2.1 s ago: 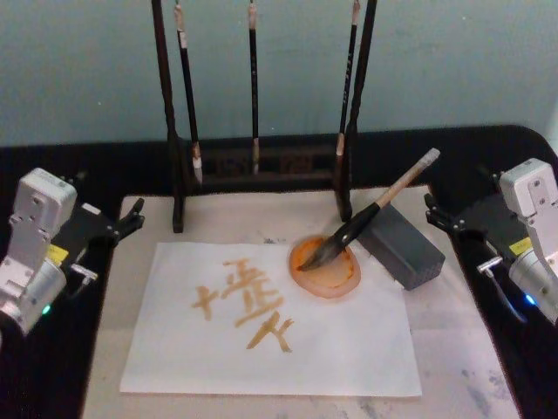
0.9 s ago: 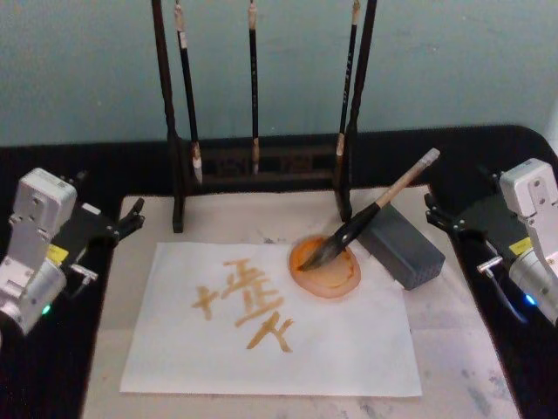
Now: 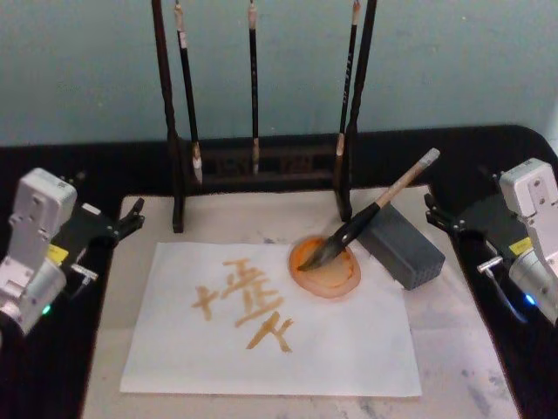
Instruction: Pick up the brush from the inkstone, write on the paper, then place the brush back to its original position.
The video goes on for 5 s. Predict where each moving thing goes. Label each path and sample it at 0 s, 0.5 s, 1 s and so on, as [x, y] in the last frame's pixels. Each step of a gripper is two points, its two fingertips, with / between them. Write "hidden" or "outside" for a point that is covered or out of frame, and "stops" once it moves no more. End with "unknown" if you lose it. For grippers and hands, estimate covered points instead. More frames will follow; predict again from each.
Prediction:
robot's right gripper: [427, 194]/[478, 165] [435, 190]/[483, 174] [447, 183]/[480, 191] [427, 170]/[451, 190] [414, 155]/[432, 180] [406, 153]/[425, 178] [408, 155]/[424, 176] [414, 161]/[421, 171] [417, 165]/[420, 169] [416, 164]/[419, 169] [418, 155]/[421, 159]

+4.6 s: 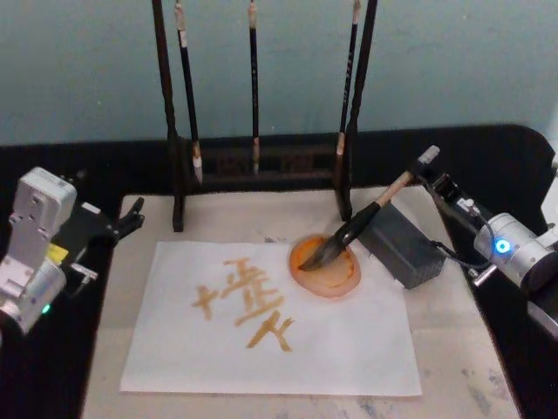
large calligraphy brush: [365, 214] [366, 203] [361, 195] [336, 199] [311, 203] [293, 227] [283, 247] [277, 254] [275, 258] [276, 263] [281, 264]
robot's right gripper: [416, 163]/[420, 168] [417, 151]/[421, 156] [414, 129]/[417, 134] [403, 99]/[409, 101] [341, 111]/[349, 108] [301, 162]/[308, 157] [289, 183]/[296, 176] [280, 189]/[287, 182] [275, 194]/[282, 187] [276, 200]/[283, 193] [281, 205]/[288, 198]

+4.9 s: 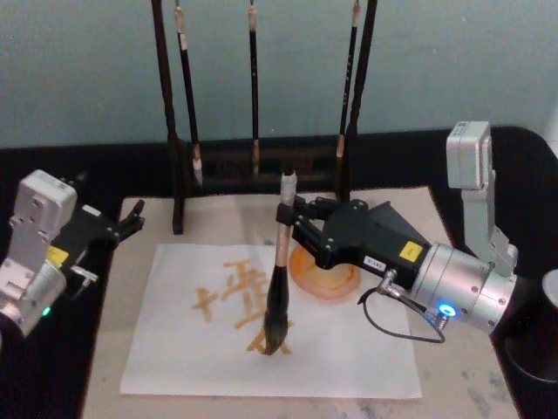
large calligraphy brush: [280, 266] [285, 256] [291, 247] [311, 219] [342, 181] [374, 171] [381, 186] [381, 205] [378, 213] [371, 213] [367, 214]
robot's right gripper: [281, 202]/[287, 195] [286, 211]/[292, 204] [296, 188]/[302, 182] [330, 136]/[338, 133] [385, 105]/[390, 108] [436, 109]/[439, 114] [448, 132]/[450, 139] [440, 157]/[442, 163] [433, 165]/[435, 171] [423, 162]/[425, 169] [418, 162]/[421, 168]

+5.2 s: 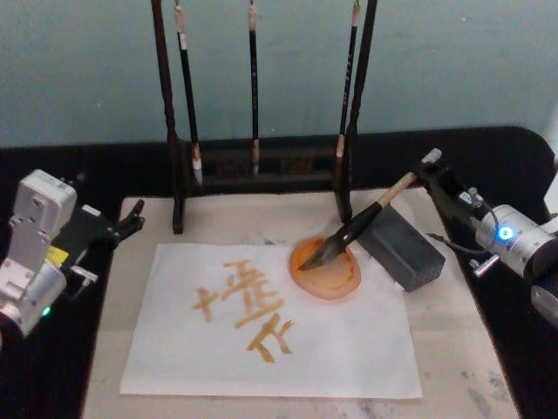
robot's right gripper: [419, 163]/[422, 169] [418, 163]/[421, 169] [413, 157]/[422, 174] [410, 150]/[426, 181] [417, 154]/[438, 185] [425, 153]/[476, 155] [415, 171]/[472, 160] [404, 196]/[459, 183] stops

